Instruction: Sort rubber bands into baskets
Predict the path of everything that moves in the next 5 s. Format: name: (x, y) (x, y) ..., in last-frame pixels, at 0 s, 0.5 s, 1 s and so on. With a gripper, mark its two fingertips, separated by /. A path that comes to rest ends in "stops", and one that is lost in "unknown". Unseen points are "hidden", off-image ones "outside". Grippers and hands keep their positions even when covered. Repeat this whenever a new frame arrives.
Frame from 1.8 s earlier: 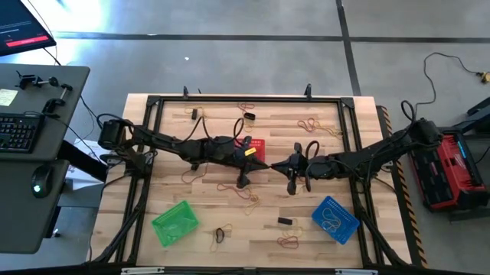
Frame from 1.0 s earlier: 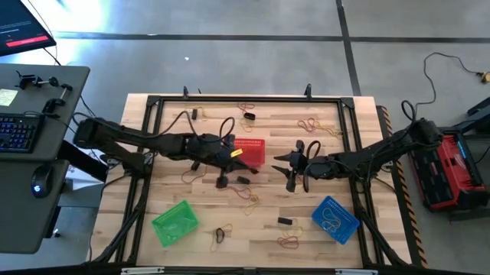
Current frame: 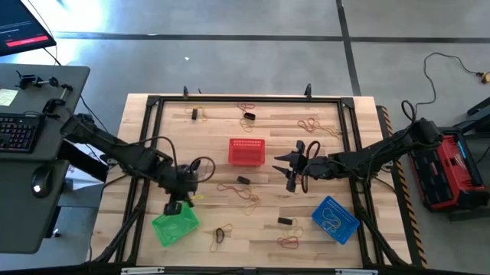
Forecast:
black rubber band: (191, 204) hidden hidden hidden hidden (180, 217) stops
robot's left gripper: (188, 200)/(188, 200) (174, 215)/(174, 215) (174, 218)/(174, 219) (174, 217)/(173, 222) (177, 215)/(175, 222) (187, 206)/(186, 212) (205, 166)/(205, 166) (205, 130)/(205, 130) (204, 122)/(205, 124) (205, 115)/(206, 119) (201, 114)/(203, 117)

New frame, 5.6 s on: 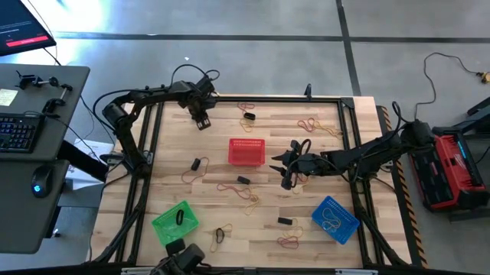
yellow rubber band: hidden hidden hidden hidden hidden (232, 126) (251, 139) (264, 148) (267, 150) (269, 157) (289, 169)
robot's left gripper: (201, 115)/(203, 119) (201, 117)/(203, 121) (203, 119)/(204, 120) (207, 111)/(207, 111) (213, 108)/(213, 108) (235, 123)/(235, 123) (252, 138)/(252, 138) (265, 146)/(265, 146) (267, 146)/(267, 146) (268, 150)/(267, 156) (261, 153)/(260, 162)
robot's right gripper: (270, 166)/(272, 159) (270, 166)/(272, 159) (270, 166)/(272, 160) (269, 166)/(271, 160) (266, 162)/(267, 155) (263, 157)/(267, 147) (261, 154)/(265, 142) (259, 157)/(262, 144) (260, 152)/(261, 151) (269, 156)/(269, 156) (287, 169)/(287, 169)

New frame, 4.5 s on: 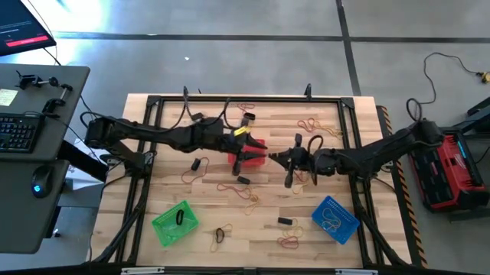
yellow rubber band: (269, 157) (289, 169) hidden hidden hidden hidden hidden hidden (331, 218) stops
robot's left gripper: (268, 150)/(267, 156) (261, 153)/(260, 162) (257, 156)/(256, 165) (257, 156)/(256, 165) (258, 156)/(256, 165) (260, 158)/(259, 167) (258, 166)/(256, 175) (252, 178)/(250, 187) (252, 179)/(250, 189) (252, 178)/(250, 187) (246, 173)/(244, 182)
robot's right gripper: (269, 156)/(269, 156) (287, 169)/(287, 169) (313, 196)/(313, 196) (329, 209)/(329, 209) (329, 218)/(330, 217) (330, 219)/(334, 212) (297, 228)/(299, 220) (292, 247)/(293, 238) (295, 248)/(295, 241) (295, 244)/(295, 244) (289, 234)/(289, 234)

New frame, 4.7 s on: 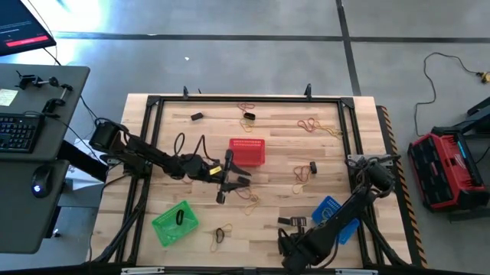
robot's left gripper: (251, 176)/(250, 186) (242, 173)/(241, 183) (227, 174)/(226, 183) (226, 174)/(225, 183) (228, 168)/(228, 177) (227, 172)/(227, 181) (227, 172)/(227, 181) (227, 172)/(227, 181) (227, 172)/(227, 181) (227, 171)/(227, 179) (230, 184)/(230, 185)
robot's right gripper: (294, 244)/(294, 244) (281, 223)/(281, 223) (266, 184)/(266, 184) (255, 153)/(255, 153) (252, 142)/(252, 142) (249, 147)/(249, 147) (247, 150)/(247, 150) (250, 153)/(251, 149) (248, 152)/(248, 151) (255, 154)/(255, 154) (271, 169)/(271, 169)

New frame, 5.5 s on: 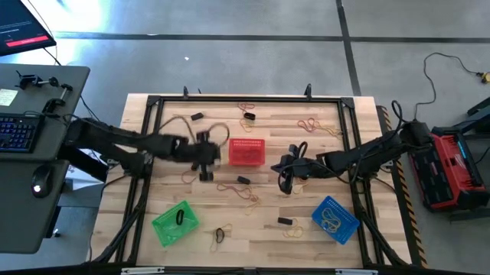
black rubber band: (197, 116) hidden (197, 116) hidden hidden hidden hidden hidden hidden hidden (198, 193)
robot's left gripper: (219, 155)/(219, 155) (202, 119)/(202, 119) (197, 115)/(198, 117) (196, 112)/(199, 118) (193, 111)/(197, 119) (198, 114)/(198, 115) (206, 114)/(206, 114) (207, 135)/(207, 135) (209, 152)/(209, 152) (204, 178)/(204, 178) (198, 189)/(198, 189)

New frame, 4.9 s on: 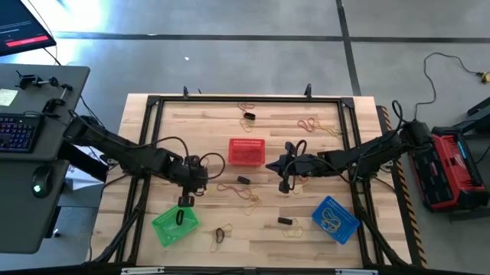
black rubber band: (200, 191) (195, 197) hidden hidden hidden (185, 222) stops
robot's left gripper: (201, 187)/(201, 187) (193, 194)/(193, 194) (183, 202)/(183, 202) (179, 206)/(179, 206) (179, 203)/(179, 208) (199, 199)/(199, 199) (220, 187)/(220, 187) (222, 186)/(222, 186) (224, 185)/(224, 186) stops

